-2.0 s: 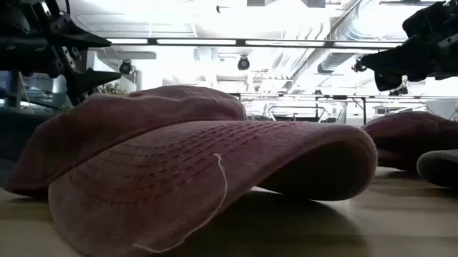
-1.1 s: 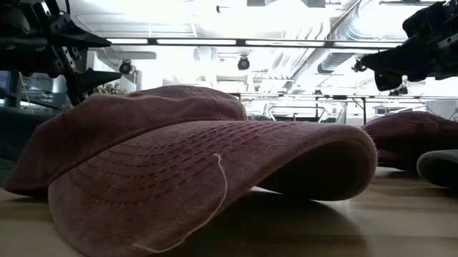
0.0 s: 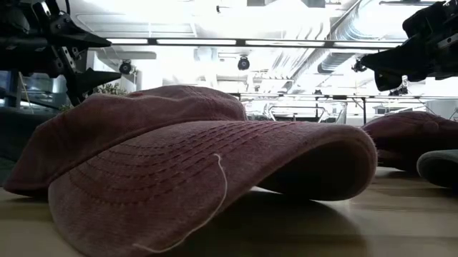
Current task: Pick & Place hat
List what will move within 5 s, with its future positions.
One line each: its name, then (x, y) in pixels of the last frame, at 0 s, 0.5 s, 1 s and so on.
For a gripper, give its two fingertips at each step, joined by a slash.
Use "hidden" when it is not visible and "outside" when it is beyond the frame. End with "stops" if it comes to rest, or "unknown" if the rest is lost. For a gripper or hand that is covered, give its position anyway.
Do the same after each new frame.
robot's left gripper: (119, 79)/(110, 51) (119, 79)/(110, 51) (119, 79)/(110, 51) (119, 79)/(110, 51) (119, 80)/(113, 51) (120, 71)/(113, 42) (117, 60)/(109, 30) (109, 48)/(101, 19) (111, 51)/(104, 22) (90, 65)/(109, 47) (50, 67)/(85, 61)

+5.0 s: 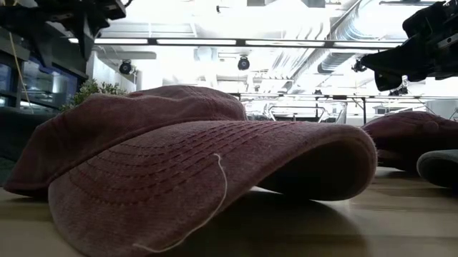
dark green baseball cap: (25, 145) (25, 145) (25, 145) (25, 145) (24, 147) (23, 152) (23, 153) (22, 153) (21, 151) (32, 124) (46, 57)
robot's left gripper: (50, 67)/(85, 61) outside/(36, 62) outside/(11, 98) outside/(20, 102) outside/(4, 117) outside/(44, 151) outside/(44, 156) outside/(18, 155) outside outside (12, 49)/(12, 49)

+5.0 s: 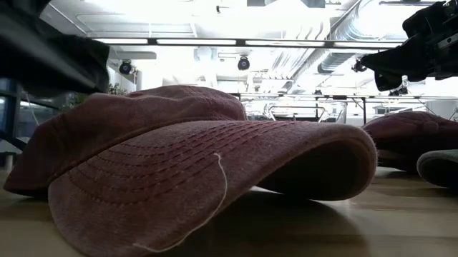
dark green baseball cap: (46, 57) (66, 36) (102, 19) (145, 17) (176, 27) (198, 42) (196, 65) (194, 89) (198, 102) hidden hidden
robot's left gripper: (12, 49)/(12, 49) (52, 28)/(52, 28) outside outside (192, 9)/(192, 9) (204, 44)/(204, 44) (206, 81)/(206, 81) (196, 82)/(196, 82) (201, 99)/(201, 99) (193, 104)/(193, 104) (201, 111)/(201, 111)

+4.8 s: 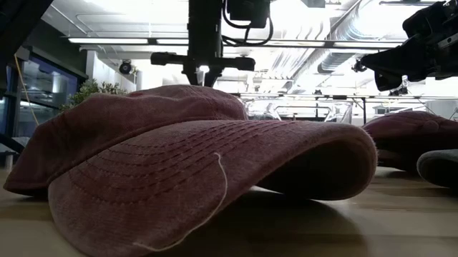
robot's left gripper: (201, 106)/(201, 106) (204, 119)/(204, 119) (200, 123)/(210, 124) (190, 118)/(218, 121) (189, 81)/(216, 79) (174, 79)/(200, 68) (155, 82)/(175, 57) (158, 56)/(156, 21) (164, 35)/outside stops
robot's right gripper: (362, 61)/(362, 61) (362, 61)/(362, 61) (362, 61)/(362, 61) (362, 61)/(362, 61) (362, 61)/(362, 61) (362, 61)/(362, 61) (362, 63)/(361, 64) (361, 67)/(360, 68) stops

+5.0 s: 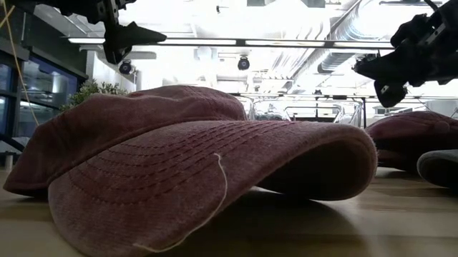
robot's left gripper: (164, 36)/outside (164, 37)/outside (164, 37)/outside (164, 37)/outside (162, 40)/(160, 3) (161, 42)/(159, 6) (160, 45)/(158, 9) (159, 44)/(157, 8) (158, 43)/(154, 5) (157, 46)/(153, 8) (156, 47)/(153, 9)
robot's right gripper: (358, 69)/(358, 69) (367, 45)/(367, 45) (384, 26)/(384, 27) (441, 29)/(436, 41) outside outside outside outside outside outside outside

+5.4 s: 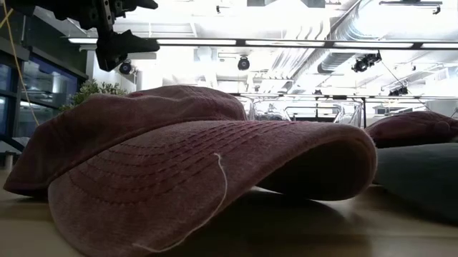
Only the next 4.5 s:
faded pink baseball cap: (182, 164) (175, 160) (167, 157) (160, 153) stops
dark green baseball cap: (421, 176) (414, 171) (406, 166) (401, 162) (411, 150) (429, 130) (413, 40) (377, 21) (336, 13) hidden
robot's left gripper: (156, 47)/(154, 9) (156, 47)/(154, 8) (156, 47)/(154, 8) (156, 47)/(154, 8) (156, 47)/(154, 8) (156, 47)/(154, 9) (155, 47)/(156, 7) (153, 43)/(161, 2) (161, 30)/outside (165, 30)/outside

